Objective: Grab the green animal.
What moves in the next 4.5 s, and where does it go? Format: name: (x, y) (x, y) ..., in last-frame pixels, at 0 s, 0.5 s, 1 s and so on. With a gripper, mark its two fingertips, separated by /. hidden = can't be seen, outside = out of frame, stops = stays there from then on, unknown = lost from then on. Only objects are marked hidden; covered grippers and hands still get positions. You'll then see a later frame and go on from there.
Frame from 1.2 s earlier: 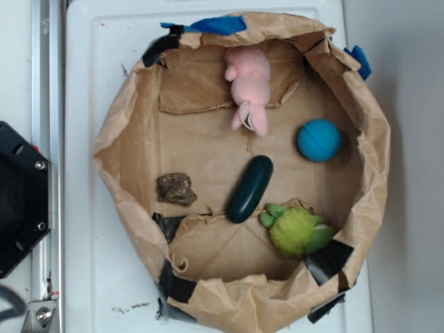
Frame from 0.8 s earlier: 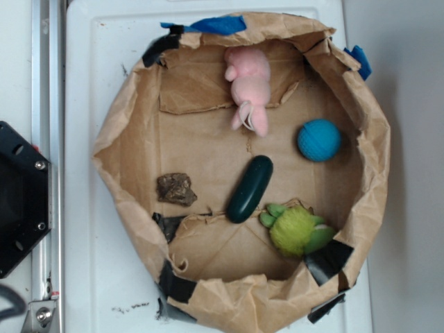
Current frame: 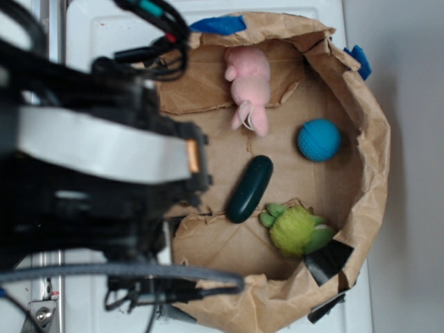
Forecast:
green plush animal: (297, 230) (297, 230) (297, 230) (297, 230) (297, 230) (300, 236) (301, 232) (295, 219) (264, 193) (239, 187)
blue textured ball: (319, 140) (319, 140) (319, 140) (318, 140) (316, 140) (316, 140) (314, 141) (311, 144) (314, 148) (319, 139)
black robot gripper: (128, 132)/(128, 205) (173, 126)/(171, 193) (221, 114)/(214, 172) (247, 150)/(241, 208) (274, 186)/(269, 244) (293, 210)/(287, 251) (295, 212)/(289, 244) (287, 200)/(282, 231) (252, 171)/(248, 209) (226, 164)/(222, 205)

